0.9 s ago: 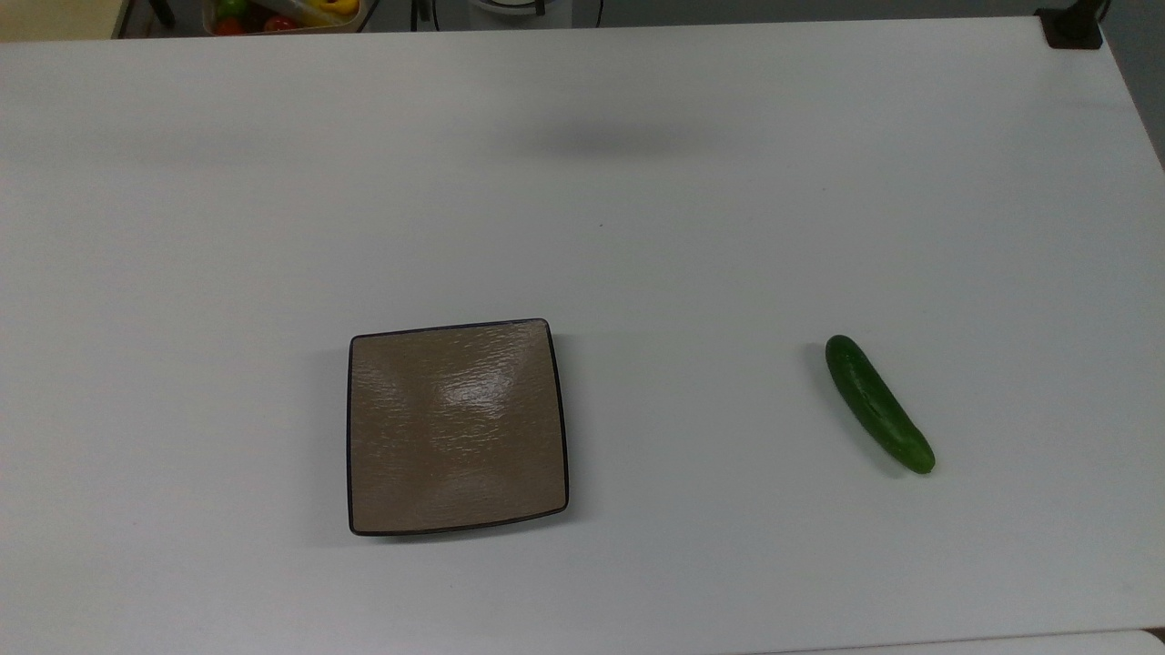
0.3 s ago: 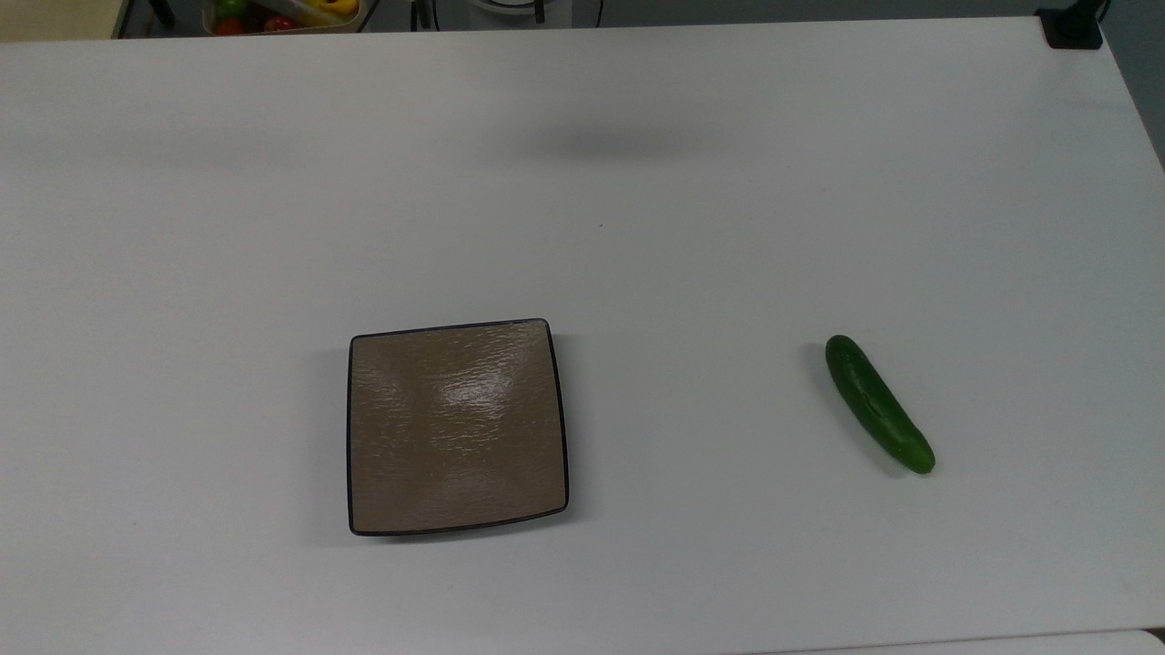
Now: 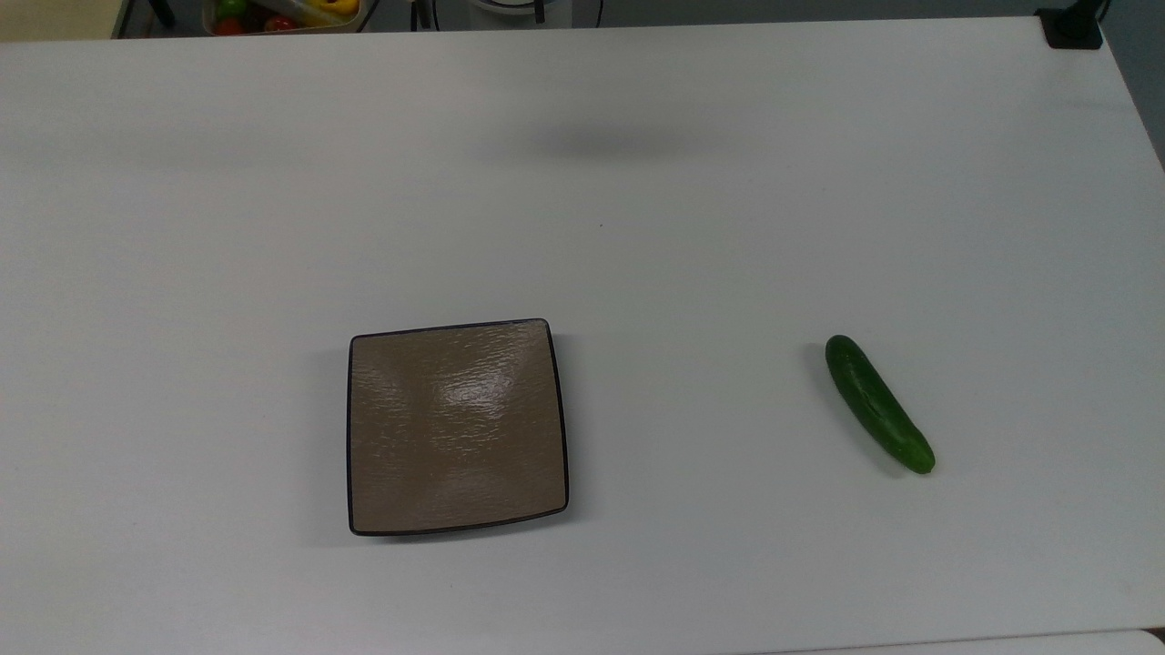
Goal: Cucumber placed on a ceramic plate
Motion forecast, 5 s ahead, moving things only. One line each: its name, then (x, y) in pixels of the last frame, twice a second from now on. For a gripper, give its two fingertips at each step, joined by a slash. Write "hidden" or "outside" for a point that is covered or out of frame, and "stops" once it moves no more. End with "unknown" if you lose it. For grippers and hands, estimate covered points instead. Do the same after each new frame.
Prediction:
gripper: (432, 23)/(534, 18) (437, 27)/(539, 22) (483, 59)/(582, 49) (570, 128)/(670, 113) (695, 212)/(796, 197) (763, 298)/(859, 280) (808, 358)/(892, 340) (826, 371)/(906, 353) (820, 378)/(893, 362) (829, 385)/(868, 376) (829, 386)/(864, 379)

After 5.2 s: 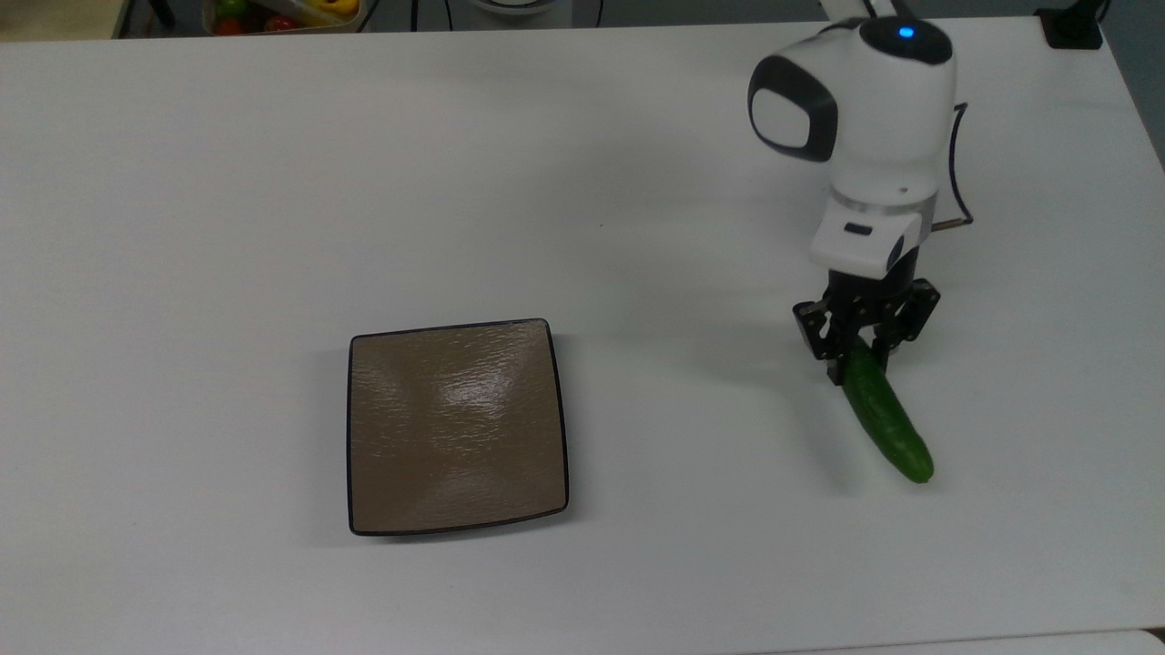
green cucumber: (885, 409) (863, 329) (801, 240) (695, 203) (535, 253) (429, 376) (444, 427) (458, 437) stops
gripper: (842, 379)/(879, 371) (820, 297)/(866, 292) (762, 198)/(810, 193) (654, 167)/(700, 161) (486, 221)/(533, 218) (400, 344)/(445, 345) (419, 392)/(460, 393) (430, 399)/(484, 399) (409, 379)/(498, 378) (396, 184)/(497, 183) outside

